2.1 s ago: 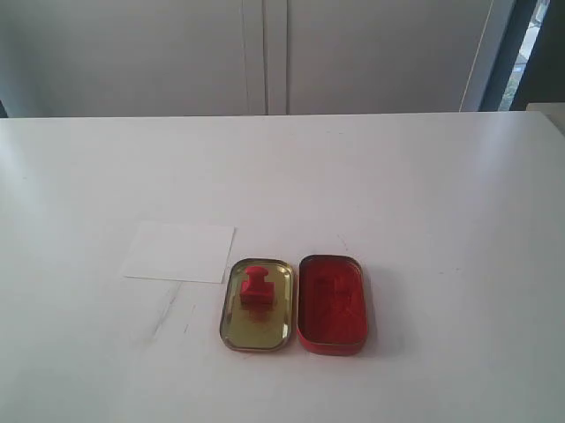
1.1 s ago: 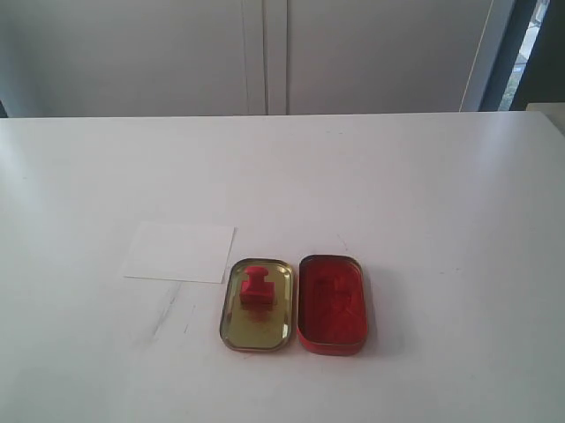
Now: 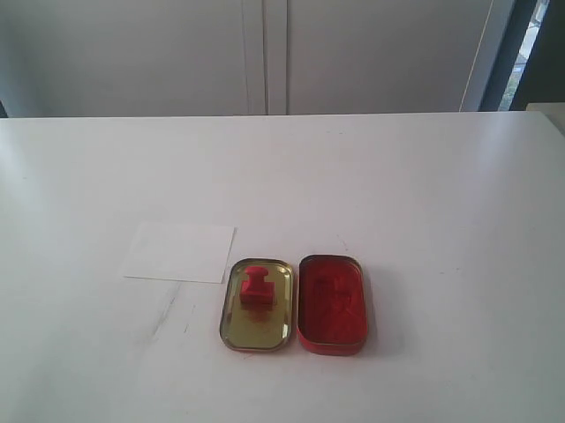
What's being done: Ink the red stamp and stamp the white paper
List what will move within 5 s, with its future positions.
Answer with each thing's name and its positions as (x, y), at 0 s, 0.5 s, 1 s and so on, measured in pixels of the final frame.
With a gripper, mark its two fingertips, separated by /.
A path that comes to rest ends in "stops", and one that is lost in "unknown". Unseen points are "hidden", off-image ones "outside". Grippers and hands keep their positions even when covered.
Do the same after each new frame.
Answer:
robot's left gripper: outside outside outside outside outside (79, 177)/(82, 178) (176, 175)/(178, 176) (225, 204)/(227, 206) (252, 214)/(254, 216) (265, 246)/(265, 249) (276, 250)/(278, 258)

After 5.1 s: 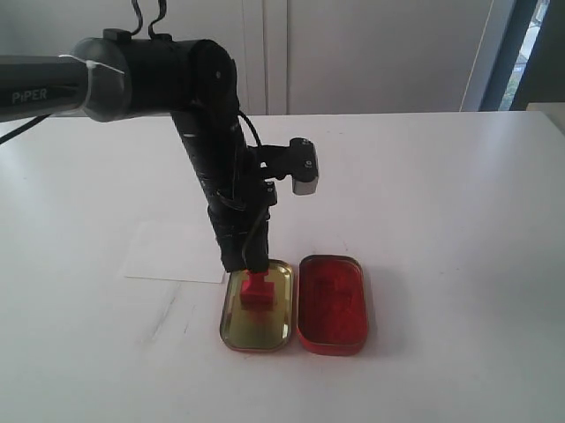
red stamp: (257, 287) (257, 287) (257, 287) (257, 287) (257, 281) (260, 269) (283, 270) (306, 279) (326, 292) (335, 304) (334, 309)
robot's left gripper: (277, 243)/(280, 262) (278, 251)/(283, 276) (274, 263)/(278, 289) (274, 268)/(279, 291) (271, 271)/(274, 290) (276, 250)/(280, 269) (302, 256)/(307, 276) (332, 269)/(338, 291) (354, 277)/(361, 300) (359, 292)/(366, 315) (358, 296)/(365, 319)

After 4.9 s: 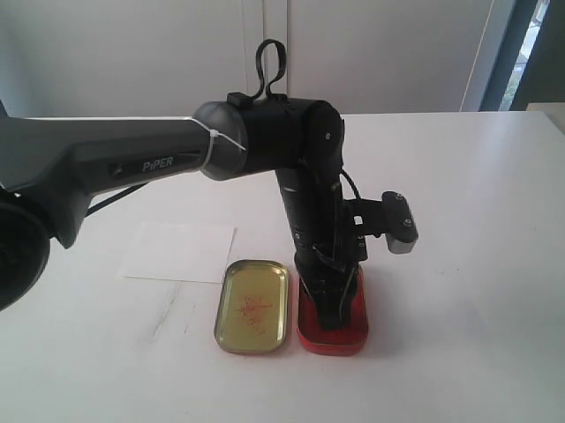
robot's left gripper: (358, 297)/(365, 320) (355, 302)/(363, 325) (355, 306)/(362, 329) (356, 308)/(362, 331) (355, 308)/(362, 331) (356, 309)/(362, 332) (355, 308)/(362, 331) (351, 298)/(357, 322) (352, 294)/(359, 317) (356, 291)/(363, 314) (356, 292)/(364, 315)

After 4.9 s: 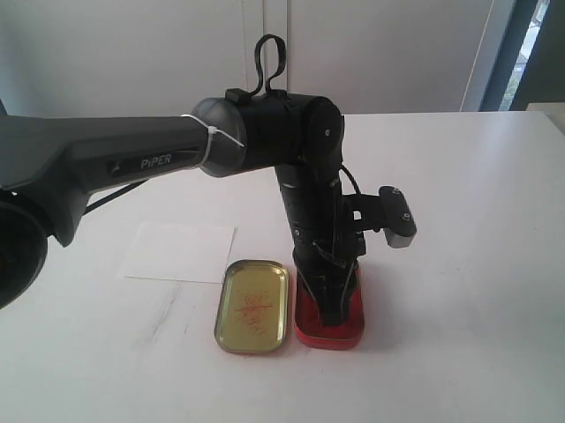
red stamp: (334, 303) (333, 295) (295, 270) (257, 245) (219, 220) (197, 230) (175, 239) (166, 245) (172, 242) (177, 242) (179, 243)
robot's left gripper: (356, 292)/(364, 315) (358, 280)/(366, 303) (325, 246)/(333, 266) (280, 228)/(286, 246) (237, 204)/(242, 220) (210, 193)/(213, 209) (193, 218)/(193, 234) (187, 228)/(185, 244) (190, 221)/(188, 237) (197, 220)/(196, 236) (198, 231)/(196, 247)

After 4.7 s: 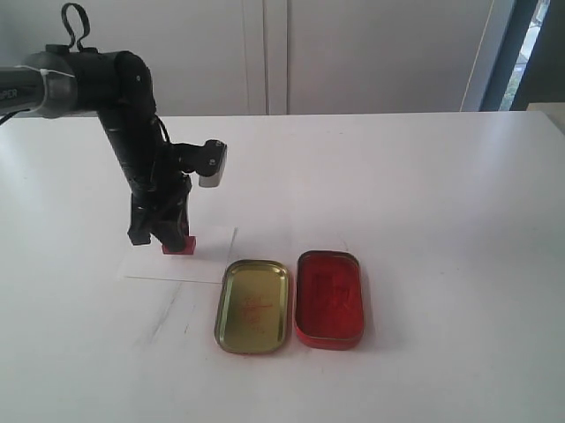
robot's left gripper: (198, 226)/(196, 242) (199, 228)/(198, 244) (199, 233)/(198, 249) (200, 235)/(198, 250) (200, 238)/(198, 254) (200, 238)/(198, 254) (200, 238)/(198, 254) (199, 240)/(198, 255) (200, 240)/(198, 255) (200, 240)/(198, 255) (200, 231)/(199, 247)

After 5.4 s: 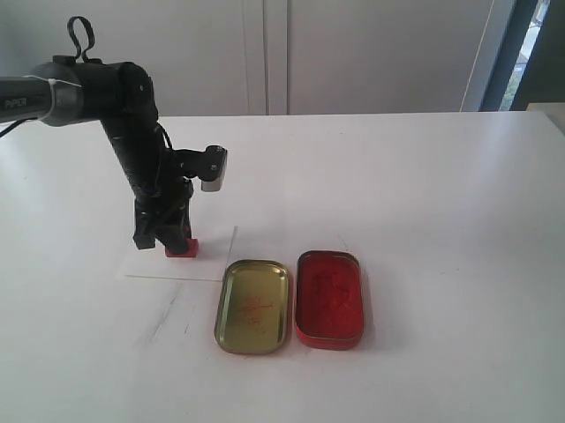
red stamp: (181, 245) (178, 237) (176, 226) (174, 216) (178, 210) (192, 210) (206, 209) (198, 230) (198, 249) (189, 264) (175, 273)
robot's left gripper: (200, 228)/(199, 244) (197, 224)/(196, 240) (195, 207)/(196, 223) (187, 199)/(194, 213) (189, 196)/(200, 207) (203, 196)/(218, 203) (214, 197)/(229, 198) (204, 217)/(221, 217) (205, 242)/(222, 241) (188, 244)/(203, 237) (169, 280)/(185, 271)

